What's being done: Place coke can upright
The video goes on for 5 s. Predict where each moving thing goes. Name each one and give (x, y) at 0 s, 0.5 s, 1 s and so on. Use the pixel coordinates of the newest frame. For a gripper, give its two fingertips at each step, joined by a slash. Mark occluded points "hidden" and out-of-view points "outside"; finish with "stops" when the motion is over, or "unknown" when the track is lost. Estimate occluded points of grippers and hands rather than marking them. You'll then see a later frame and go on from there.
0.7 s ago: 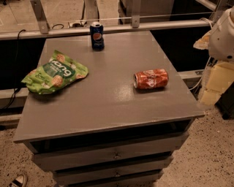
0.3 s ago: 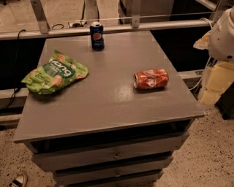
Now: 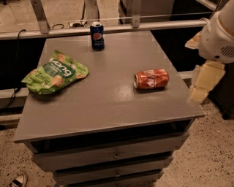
red Coca-Cola can: (151, 79) (151, 79) (151, 79) (151, 79) (151, 79) (150, 78) (144, 74) (137, 68) (133, 66) (130, 64) (130, 65)
robot gripper: (192, 103)/(186, 45) (164, 98)/(162, 48) (147, 96)/(148, 53) (139, 98)/(140, 60) (136, 99)/(137, 66) (133, 93)/(133, 72) (127, 85)/(127, 68) (119, 76)/(120, 62) (115, 67)/(117, 56) (114, 61)/(116, 50) (118, 60)/(119, 49)

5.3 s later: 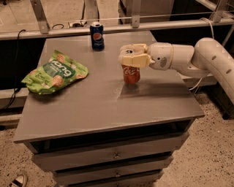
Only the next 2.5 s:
robot gripper: (120, 60)/(121, 50) (121, 61)/(122, 52) (122, 63)/(123, 53) (123, 65)/(124, 54) (131, 71)/(132, 51) (140, 76)/(140, 47)

